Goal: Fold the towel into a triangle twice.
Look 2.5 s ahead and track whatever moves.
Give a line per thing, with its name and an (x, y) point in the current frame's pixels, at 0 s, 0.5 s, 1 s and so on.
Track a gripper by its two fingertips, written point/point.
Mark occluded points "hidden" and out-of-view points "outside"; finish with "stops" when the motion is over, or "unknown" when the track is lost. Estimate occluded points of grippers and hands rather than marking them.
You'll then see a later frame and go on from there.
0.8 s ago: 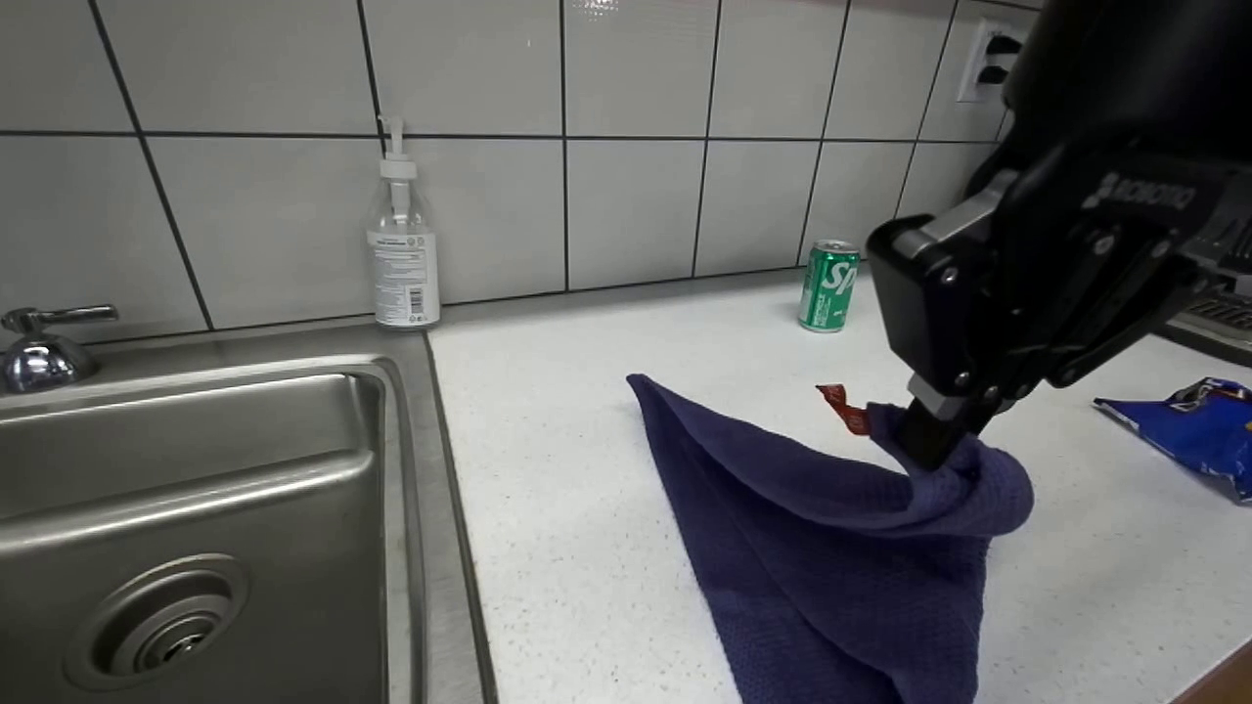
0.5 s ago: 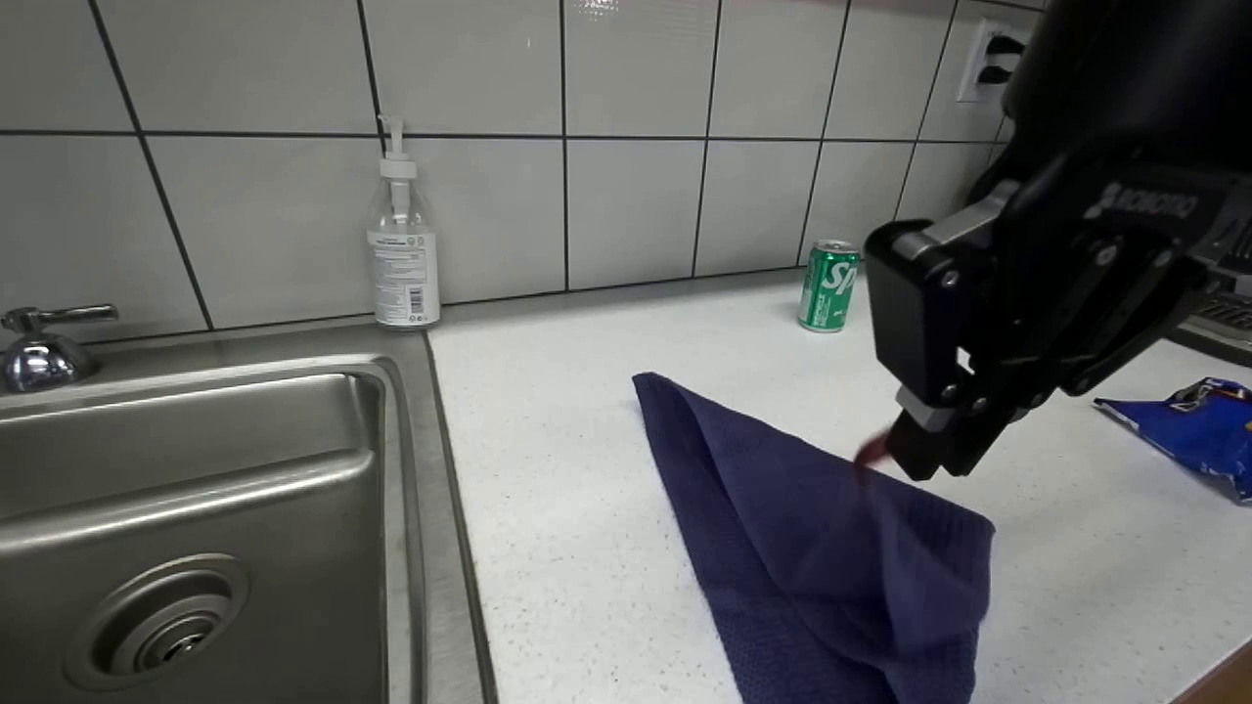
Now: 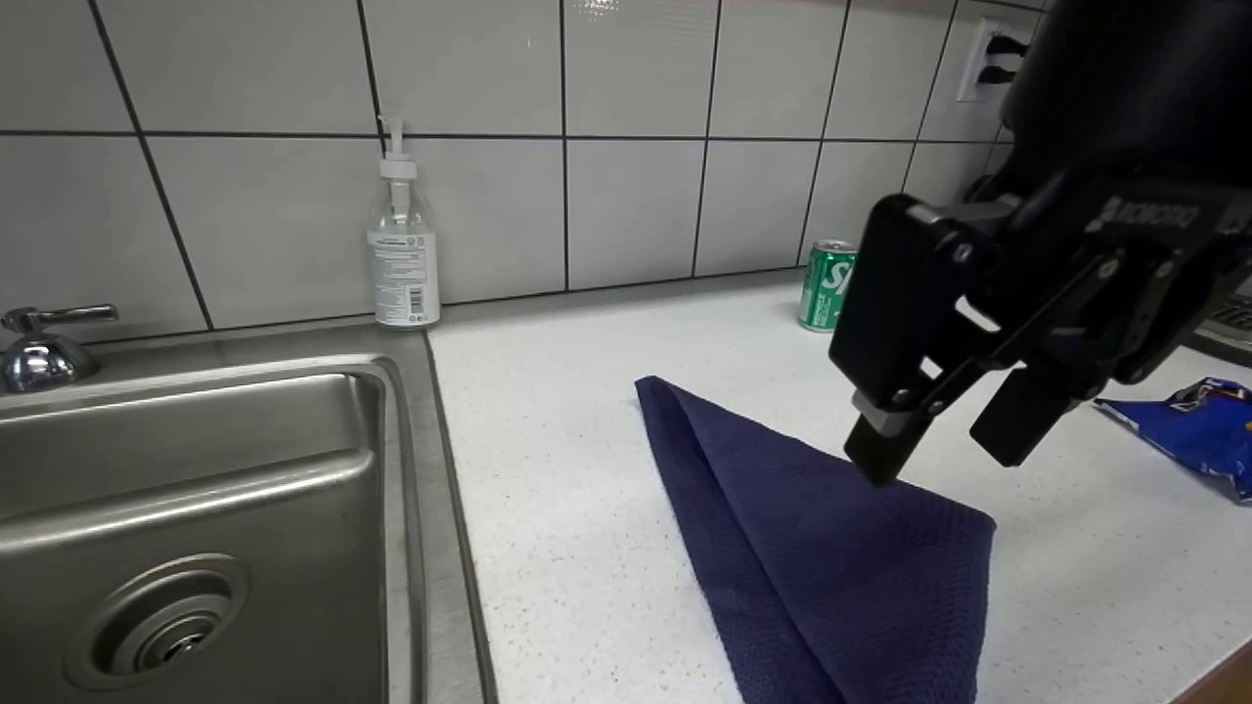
gripper: (982, 444)/(871, 467) (1020, 442)/(862, 475) (1017, 424)/(864, 443) (1023, 391)/(879, 402) (1036, 366)/(901, 374) (1057, 353)/(934, 368)

